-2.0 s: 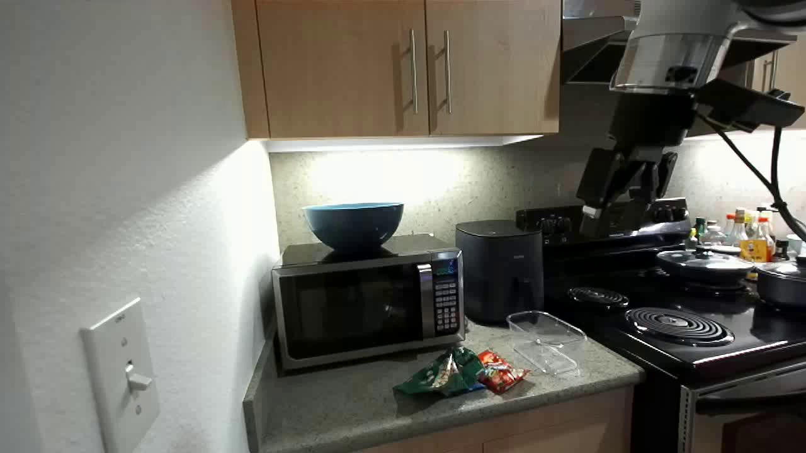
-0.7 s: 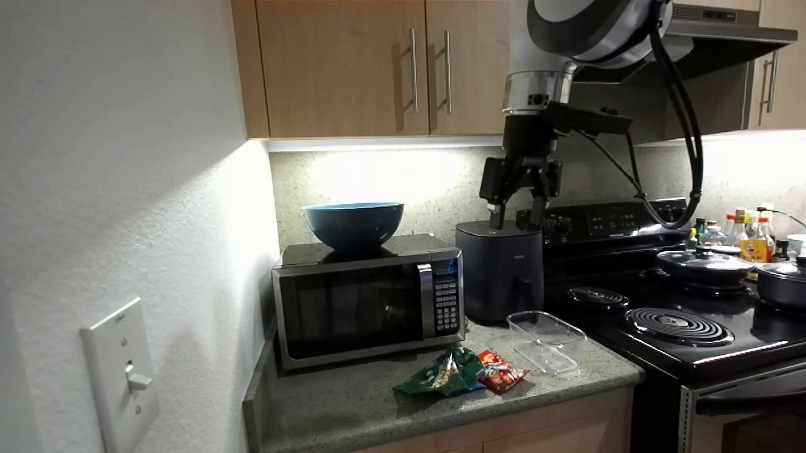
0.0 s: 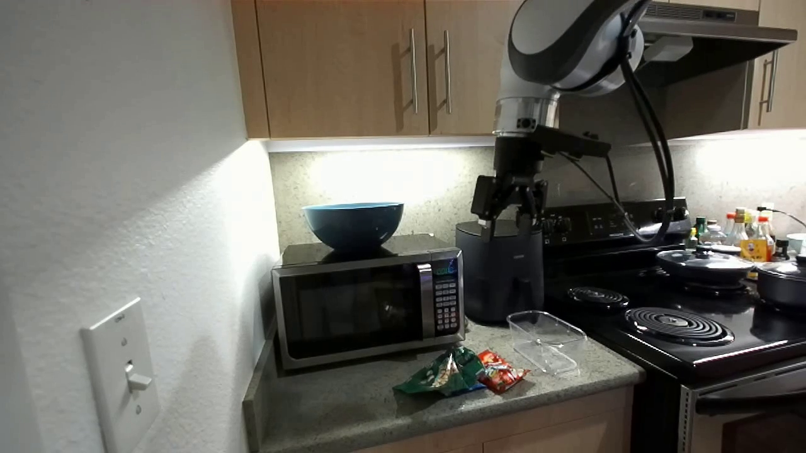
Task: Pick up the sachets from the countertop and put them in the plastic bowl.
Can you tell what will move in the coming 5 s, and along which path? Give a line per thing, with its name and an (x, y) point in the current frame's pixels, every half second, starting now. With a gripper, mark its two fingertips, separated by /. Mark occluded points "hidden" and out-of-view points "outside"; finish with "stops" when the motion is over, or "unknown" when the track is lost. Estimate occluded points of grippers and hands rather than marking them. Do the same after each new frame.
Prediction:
gripper: (524, 240)/(489, 244) (497, 276)/(467, 280) (493, 280)/(463, 284) (478, 313)/(452, 324) (471, 323)/(446, 337) (470, 340)/(446, 355) (471, 365)/(453, 380) (468, 375)/(460, 381) (467, 375)/(463, 379) (469, 370)/(454, 383) (477, 377)/(453, 396)

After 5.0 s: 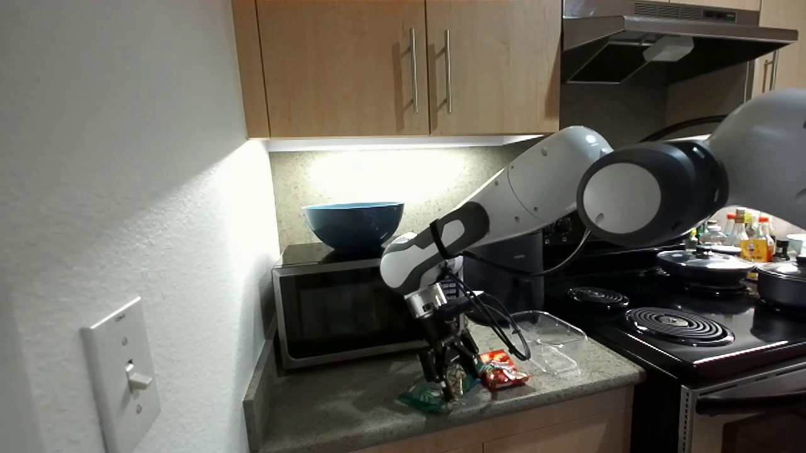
green sachet: (443, 384) (445, 391) (446, 390) (435, 372) (453, 357) (465, 352) (489, 347) (512, 337) (518, 318) (533, 313) (542, 304)
gripper: (477, 377)/(453, 396) (480, 392)/(465, 404) (472, 397)/(465, 401) (450, 386)/(444, 389) (464, 366)/(457, 368) (479, 373)/(472, 375) (494, 371)/(487, 370) (506, 361)/(500, 358) (502, 333)/(496, 329) (513, 335)/(507, 331) (527, 312)/(522, 307)

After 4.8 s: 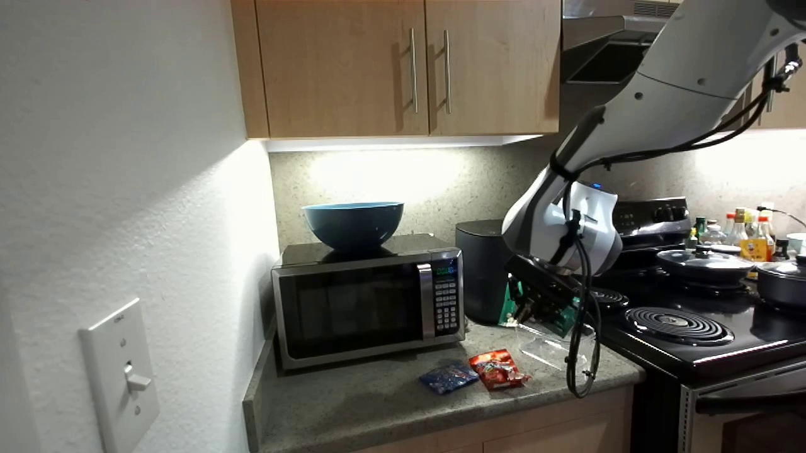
clear plastic bowl: (554, 342) (554, 342) (554, 338) (555, 333) (562, 328) (570, 328) stops
gripper: (522, 323)/(516, 319) (524, 307)/(519, 303) (512, 327)/(507, 323) (517, 336)/(501, 320) (520, 326)/(498, 303) (518, 294)/(497, 268) (522, 301)/(499, 275) (504, 352)/(472, 330) (509, 361)/(474, 351) (508, 358)/(489, 354) (503, 357)/(496, 355)

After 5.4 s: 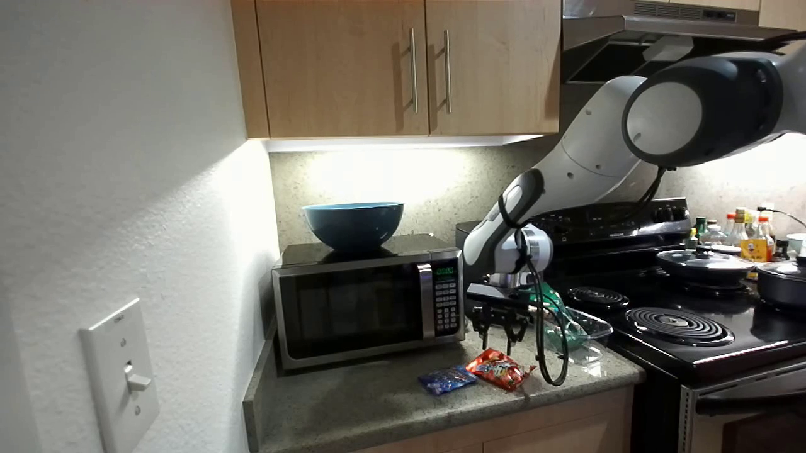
red sachet: (499, 369) (500, 370) (508, 361) (516, 352) (524, 342) (540, 329) (553, 315) (561, 309) stops
gripper: (508, 354)/(487, 349) (519, 367)/(483, 361) (513, 370)/(492, 366) (506, 357)/(504, 357) (525, 341)/(525, 341) (545, 324)/(545, 323) (550, 316)/(550, 316) (569, 305)/(569, 305) (567, 312)/(566, 312) (572, 311)/(572, 311) (565, 316)/(565, 316)

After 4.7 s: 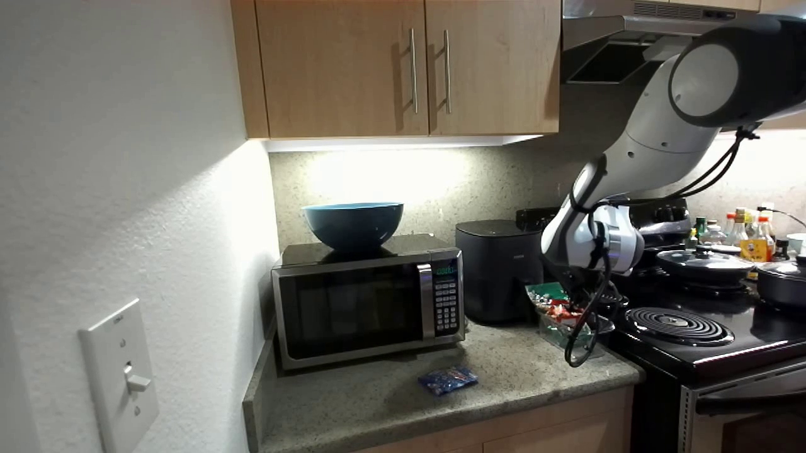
gripper: (572, 312)/(572, 312) (563, 317)/(563, 317) (568, 320)/(561, 313) (577, 317)/(558, 299) (578, 302)/(555, 280) (533, 307)/(507, 287) (526, 315)/(495, 296) (495, 340)/(460, 325) (479, 365)/(442, 359) (467, 373)/(433, 370) (459, 369)/(443, 368)

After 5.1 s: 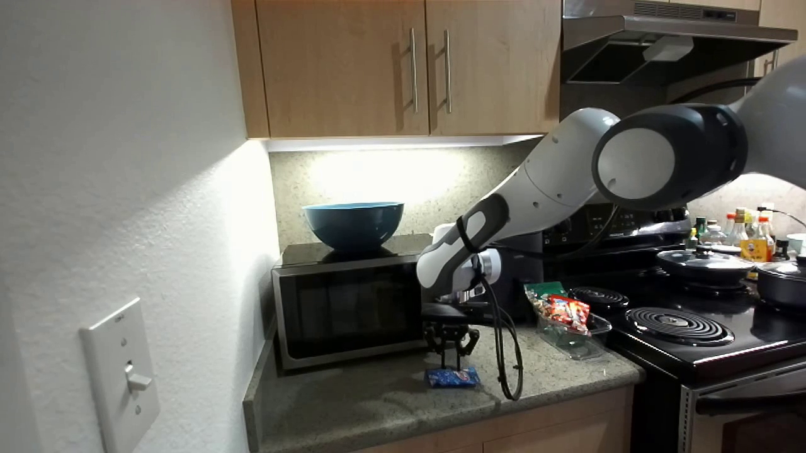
gripper: (459, 369)/(445, 368) (461, 368)/(451, 367) (466, 365)/(439, 363) (474, 372)/(437, 370) (461, 383)/(439, 381) (458, 380)/(455, 380) (467, 378)/(457, 377) (473, 371)/(446, 369) (476, 366)/(441, 360) (473, 372)/(442, 367) (466, 370)/(451, 368)

